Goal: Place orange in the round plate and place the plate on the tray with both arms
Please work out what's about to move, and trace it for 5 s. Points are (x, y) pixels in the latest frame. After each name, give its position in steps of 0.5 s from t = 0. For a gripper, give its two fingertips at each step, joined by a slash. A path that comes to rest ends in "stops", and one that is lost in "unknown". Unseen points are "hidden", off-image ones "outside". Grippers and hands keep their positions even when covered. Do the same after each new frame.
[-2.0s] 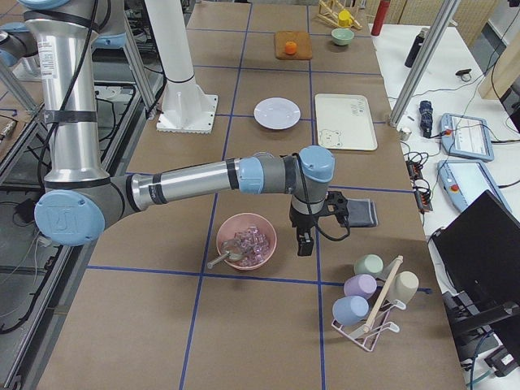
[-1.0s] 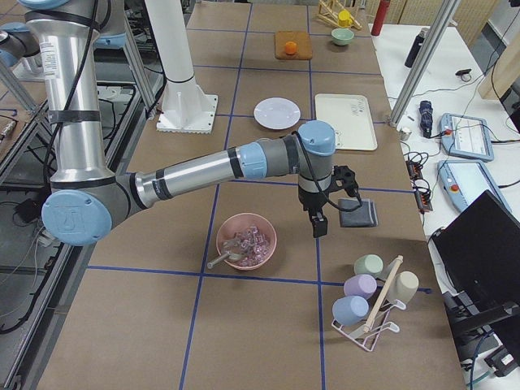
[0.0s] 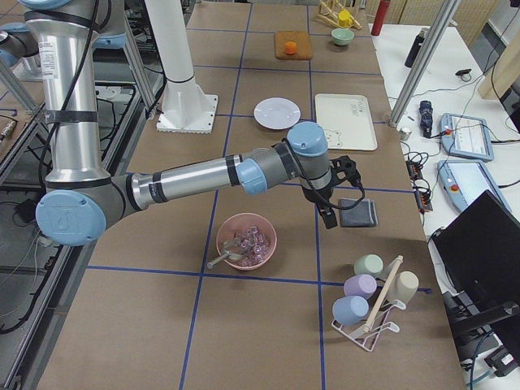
orange: (290, 48) (290, 48) (290, 48) (290, 48) (290, 48) (290, 48) (292, 47) (295, 61) (293, 79) (288, 95) hidden
robot's left gripper: outside outside/(300, 1) (297, 21)/(296, 27) (292, 37)/(290, 44) (290, 43)/(288, 51) (291, 48)/(288, 56) (293, 49)/(290, 55) (299, 59)/(298, 66) (290, 82)/(292, 90) (283, 99)/(284, 108) (277, 108)/(279, 118)
robot's right gripper: (318, 202)/(330, 226) (318, 177)/(323, 201) (310, 164)/(311, 185) (308, 163)/(308, 184) (307, 163)/(308, 184) (307, 163)/(308, 184) (307, 162)/(308, 183) (307, 154)/(307, 176) (309, 147)/(305, 169) (307, 144)/(302, 165) (306, 144)/(302, 165)

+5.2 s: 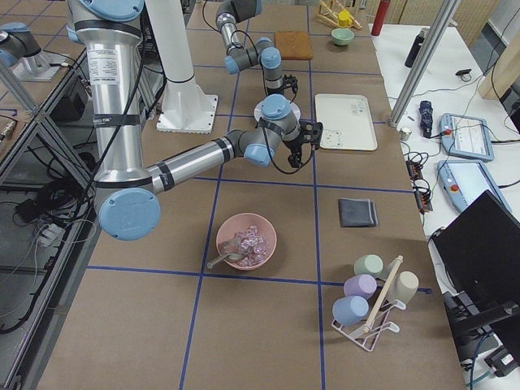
orange: hidden hidden hidden (277, 113) (277, 113) (277, 113) (277, 113) (277, 113) (277, 113) (281, 111) (287, 107)
robot's left gripper: (277, 110)/(279, 120) (279, 104)/(281, 116) (289, 77)/(288, 87) (304, 46)/(301, 56) (309, 14)/(303, 23) outside/(296, 3) outside stops
robot's right gripper: (306, 144)/(301, 165) (306, 141)/(301, 162) (305, 133)/(299, 154) (295, 124)/(288, 144) (284, 115)/(277, 135) (271, 113)/(263, 132) (260, 110)/(253, 126) (259, 112)/(252, 125) (266, 112)/(259, 125) (271, 115)/(265, 125) (272, 118)/(270, 121)

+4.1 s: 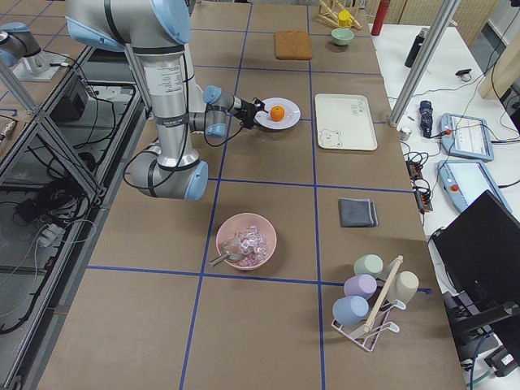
orange: (277, 113) (283, 110) (289, 107) (294, 104) (314, 104) (335, 106) (351, 110) (356, 114) stops
white round plate: (277, 113) (281, 110) (286, 107) (290, 104) (309, 104) (331, 105) (346, 109) (350, 113) stops
robot's right gripper: (267, 113)/(260, 126) (271, 117)/(267, 124) (273, 117)/(271, 120) (279, 109)/(278, 111) (290, 99)/(290, 101) (316, 103)/(315, 104) (333, 112)/(332, 114) (337, 114)/(336, 115) (326, 104)/(317, 118) (315, 103)/(309, 118) (314, 119)/(313, 131)

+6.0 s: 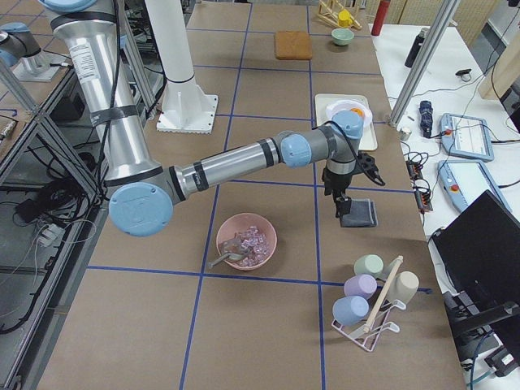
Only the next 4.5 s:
robot's right gripper: (327, 195)/(338, 215) (297, 239)/(307, 265) (281, 252)/(288, 280) (278, 254)/(285, 281) stops

